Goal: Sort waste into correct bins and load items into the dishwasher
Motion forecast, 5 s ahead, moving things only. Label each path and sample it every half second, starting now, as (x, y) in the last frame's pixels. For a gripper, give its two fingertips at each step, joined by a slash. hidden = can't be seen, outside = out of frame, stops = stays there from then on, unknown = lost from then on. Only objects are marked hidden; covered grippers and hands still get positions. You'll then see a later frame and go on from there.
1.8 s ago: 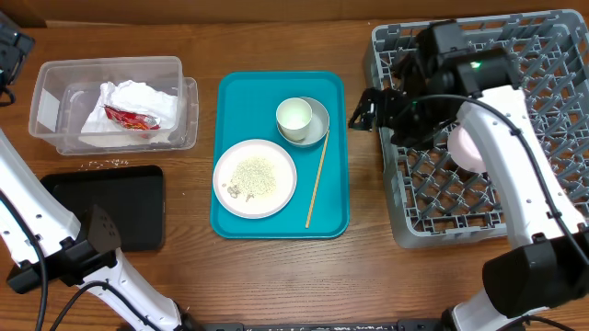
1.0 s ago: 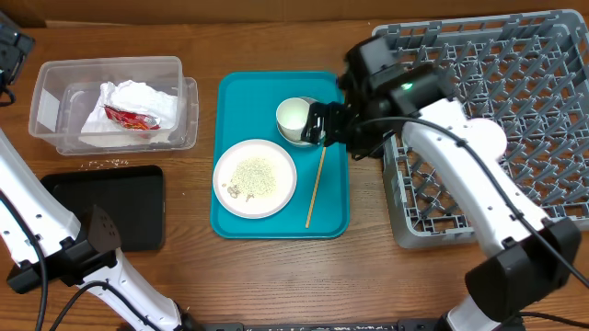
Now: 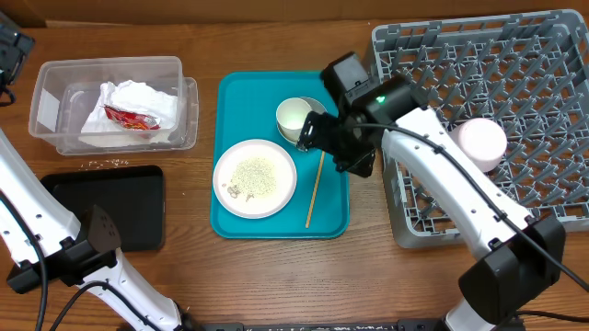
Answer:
wooden chopstick: (318, 179) (318, 179) (318, 179) (318, 179) (318, 179) (318, 179) (337, 161) (370, 130) (394, 117) (411, 110) hidden
robot's right gripper: (302, 150)/(343, 168) (301, 166)/(337, 184) (305, 169)/(337, 185) (309, 173)/(331, 180) (314, 179)/(331, 181) (316, 178)/(331, 179) (324, 180)/(325, 180) (367, 137)/(368, 137) (423, 85)/(423, 85) (398, 108)/(430, 105) (397, 116)/(444, 123)

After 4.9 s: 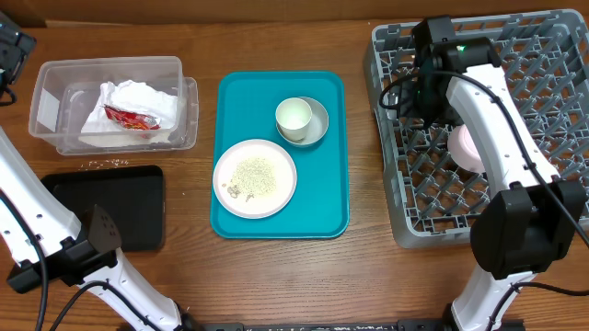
robot's right gripper: (396, 116)/(441, 120) (401, 132)/(450, 143) (402, 126)/(451, 141) (426, 72)/(475, 94) (419, 48)/(465, 72) (326, 53)/(369, 65) (262, 98)/(299, 95) (270, 105)/(297, 104) (265, 115)/(289, 114) (270, 117)/(289, 117) (281, 124)/(286, 123)

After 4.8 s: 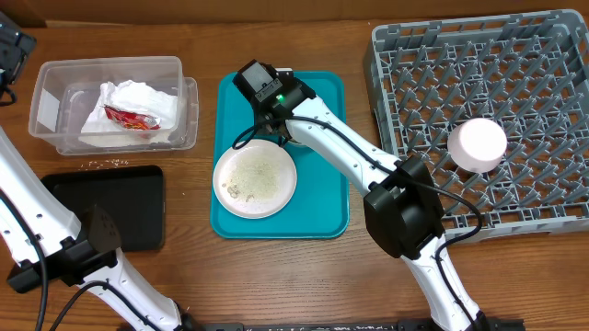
white cup: hidden hidden (338, 82) (403, 44) (455, 43) (460, 59) (444, 69) (432, 80) (422, 92) (416, 106) (428, 122)
robot's right gripper: (275, 122)/(288, 121) (281, 114)/(282, 114) (329, 74)/(329, 74) (394, 31)/(394, 31) (484, 19)/(484, 19) (448, 62)/(448, 63) (444, 59)/(444, 59) (424, 67)/(424, 67) (430, 79)/(430, 79) (424, 92)/(424, 93) (438, 102)/(439, 107)

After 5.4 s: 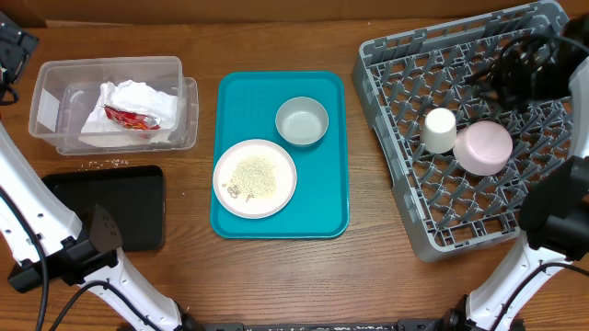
robot's right gripper: (468, 80)/(475, 90) (436, 91)/(454, 103) (363, 104)/(404, 105) (371, 116)/(394, 117) (375, 104)/(383, 105) (382, 90)/(388, 91) (383, 91)/(395, 94) (392, 35)/(440, 54) (348, 41)/(387, 62) (346, 21)/(384, 39) (334, 10)/(375, 24)

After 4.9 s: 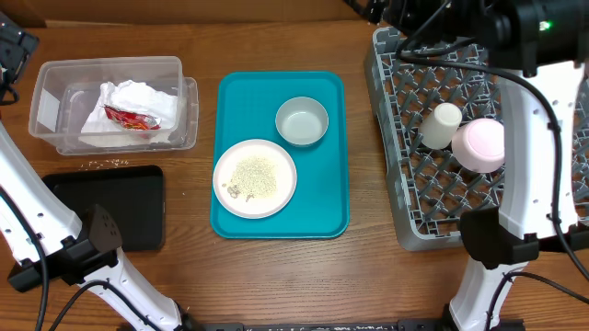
small grey bowl: (302, 121) (302, 121) (302, 121) (302, 121) (302, 121) (302, 121) (302, 121) (303, 121) (303, 120) (306, 112) (372, 80)
robot's right gripper: (342, 2)/(381, 17) (286, 62)/(326, 64) (271, 78)/(304, 80) (262, 113)/(288, 114) (267, 118)/(290, 120) (276, 128)/(292, 129) (279, 130)/(292, 130) (276, 122)/(287, 123) (280, 123)/(283, 123) (282, 113)/(283, 113) (353, 60)/(353, 60)

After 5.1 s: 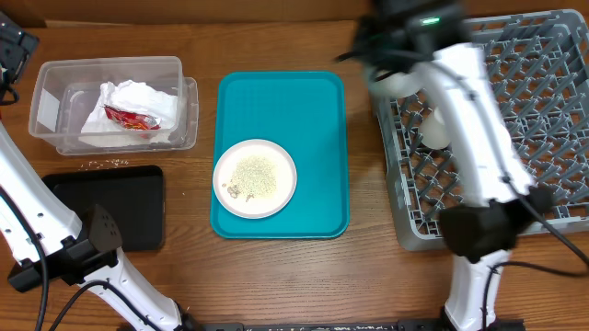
small grey bowl: (394, 71) (457, 48) (442, 49) (442, 60) (445, 58) (448, 56) (449, 55) (444, 54) (457, 70) (463, 79) (463, 79)
robot's right gripper: (383, 47)/(383, 47) (456, 26)/(456, 26) (450, 29)/(450, 29) (452, 37)/(452, 37) (469, 35)/(469, 36) (463, 34)/(463, 34) (461, 32)/(461, 32) (457, 34)/(457, 34) (473, 41)/(473, 53) (519, 23)/(527, 48) (461, 55)/(462, 55)

